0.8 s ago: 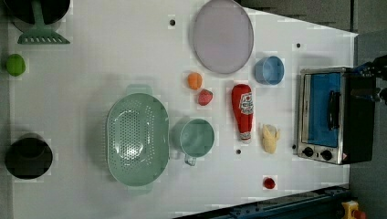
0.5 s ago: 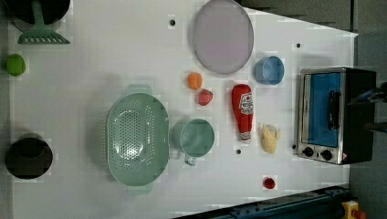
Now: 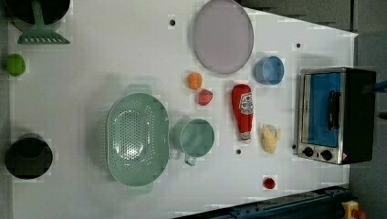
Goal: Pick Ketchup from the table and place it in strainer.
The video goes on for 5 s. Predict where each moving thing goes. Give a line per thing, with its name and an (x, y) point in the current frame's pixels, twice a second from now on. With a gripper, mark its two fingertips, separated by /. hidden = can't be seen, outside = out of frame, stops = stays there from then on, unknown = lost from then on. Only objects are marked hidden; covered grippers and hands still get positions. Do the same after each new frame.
red plush ketchup bottle: (242, 110) (242, 110) (242, 110) (242, 110) (242, 110) (241, 111) (271, 111) (294, 112) (237, 126) (180, 139) (145, 143)
robot gripper: (362, 90)/(379, 115) (318, 97)/(336, 110) (274, 103)/(293, 106) (255, 107)/(274, 108) (237, 113)/(256, 113) (231, 116)/(248, 116) (259, 116)/(275, 116) (280, 117)/(297, 118) (223, 130)/(241, 131) (165, 143)/(185, 144) (134, 145)/(155, 145)

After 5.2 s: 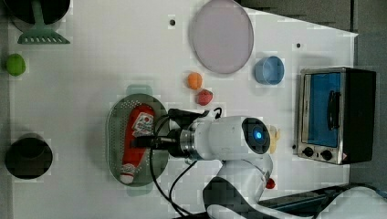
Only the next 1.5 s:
robot gripper: (130, 143)/(151, 143) (173, 108)/(199, 120) (270, 99)/(291, 124) (331, 100)/(346, 132)

